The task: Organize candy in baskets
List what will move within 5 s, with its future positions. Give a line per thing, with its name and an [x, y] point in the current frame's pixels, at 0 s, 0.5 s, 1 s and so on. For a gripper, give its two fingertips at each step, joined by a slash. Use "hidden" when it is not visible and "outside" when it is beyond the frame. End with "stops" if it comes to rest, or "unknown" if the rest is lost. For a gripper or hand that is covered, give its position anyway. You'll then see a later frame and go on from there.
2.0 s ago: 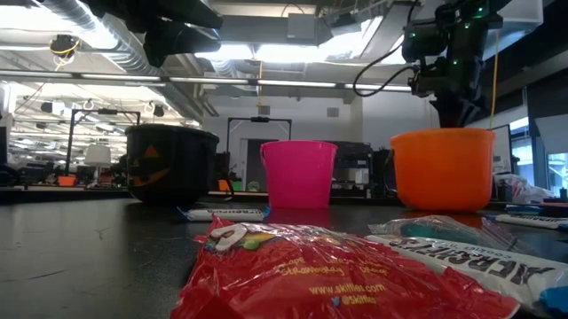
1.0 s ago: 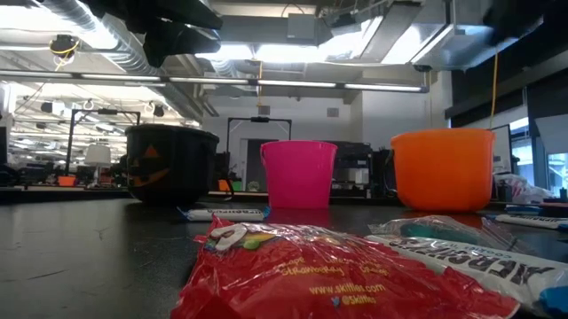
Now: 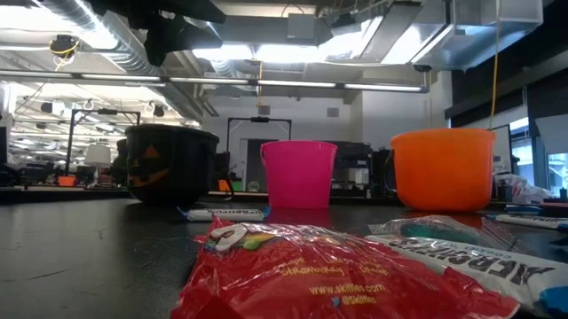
red Skittles packet: hidden hidden hidden hidden hidden hidden hidden hidden [538, 5] hidden [387, 40]

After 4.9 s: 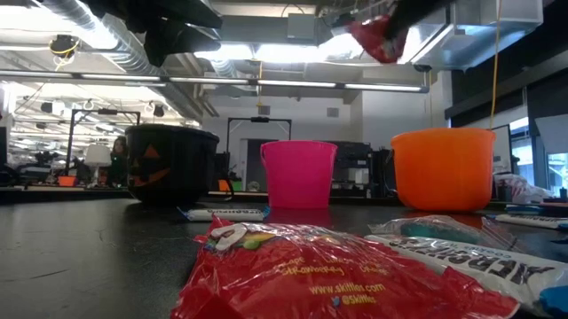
red Skittles packet: [379, 39] [422, 45] [447, 90] hidden hidden hidden hidden hidden hidden hidden hidden
left gripper: [222, 23]/[220, 46] [225, 18]/[222, 43] [227, 12]/[225, 37] [227, 12]/[225, 37] [224, 6]/[223, 34] stops
right gripper: [384, 35]/[390, 38] [425, 44]/[430, 48] [446, 75]/[452, 79] [436, 72]/[445, 86] [484, 14]/[501, 13] [521, 146]/[537, 155] [516, 174]/[527, 182] [517, 198]/[528, 205] [522, 209]/[533, 214] [529, 212]/[535, 216] [498, 168]/[503, 171]

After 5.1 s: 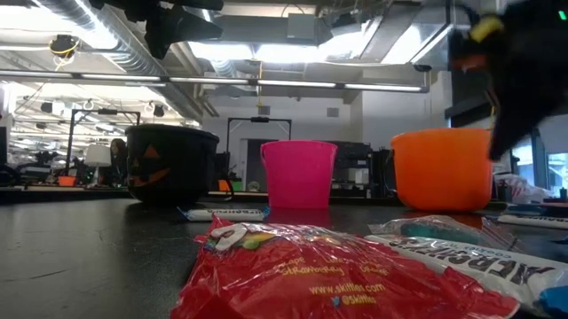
white and blue Hershey's bar: [531, 210] [531, 210] [528, 210] [529, 210] [475, 177] [358, 50] [307, 20] [293, 16] [288, 17] [264, 31] [212, 53]
left gripper: [223, 5]/[222, 33] [223, 5]/[222, 33] [225, 11]/[223, 38] [229, 33]/[226, 56] [229, 33]/[227, 56] [233, 18]/[233, 43] [279, 4]/[247, 21] [292, 0]/[269, 7] [290, 0]/[275, 6] [267, 18]/[258, 23] [218, 52]/[213, 54]
right gripper: [490, 157]/[495, 160] [495, 150]/[502, 152] [525, 204]/[532, 208] [529, 215]/[535, 218] [485, 165]/[491, 168] [372, 21]/[377, 25] [317, 4]/[323, 7] [305, 0]/[311, 4] [302, 0]/[309, 4] [306, 0]/[318, 5] outside

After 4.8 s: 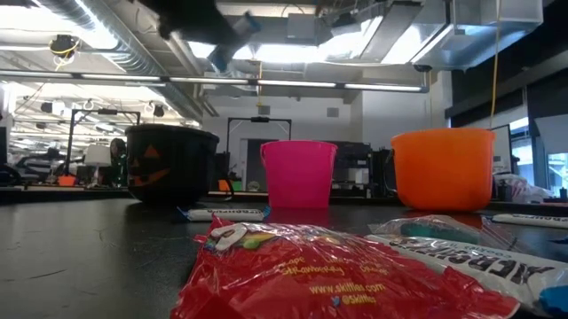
white and blue Hershey's bar: [233, 43] [180, 69] hidden hidden hidden hidden hidden hidden hidden hidden hidden
left gripper: [239, 40]/[233, 43] [188, 70]/[183, 71] [195, 74]/[184, 77] [205, 32]/[193, 36] [218, 17]/[208, 22] [235, 22]/[226, 28] [247, 28]/[244, 34] [229, 100]/[238, 102] [211, 172]/[231, 170] [197, 212]/[218, 207] [192, 223]/[205, 218]

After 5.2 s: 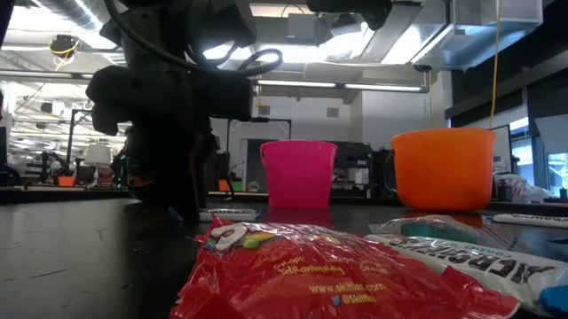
white and blue Hershey's bar: [217, 214] [217, 213] [205, 139] [204, 94] [183, 82] [166, 93] hidden hidden hidden hidden hidden
left gripper: [193, 223]/[203, 219] [193, 223]/[201, 218] [187, 135]/[193, 131] [191, 92]/[197, 89] [171, 82]/[177, 80] [152, 91]/[157, 90] [146, 89]/[158, 90] [165, 58]/[174, 58] [174, 28]/[182, 27] [170, 12]/[180, 10] [171, 13]/[181, 10]
right gripper: [307, 4]/[312, 10] [307, 4]/[312, 10] [307, 4]/[312, 10] [307, 4]/[312, 10] [307, 4]/[312, 10] [307, 4]/[312, 10] [307, 4]/[312, 11] [308, 6]/[314, 12] [301, 63]/[306, 70] [270, 183]/[283, 184] [248, 232]/[268, 226]

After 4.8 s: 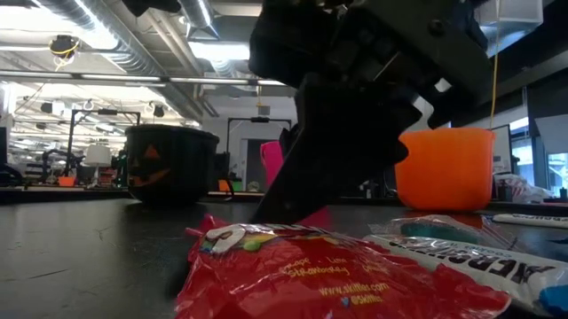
red Skittles packet: [254, 231] [268, 226] [268, 226] [263, 228] [269, 227] [279, 225] [282, 225] [285, 226] [288, 223] [290, 215] [292, 209]
right gripper: [241, 236]/[266, 227] [259, 226]/[271, 224] [261, 212]/[266, 211] [261, 211]/[266, 206] [271, 220]/[277, 215] [284, 229]/[293, 226] [281, 208]/[290, 209] [278, 188]/[288, 192] [275, 185]/[286, 190] [272, 209]/[283, 210] [270, 229]/[281, 227]

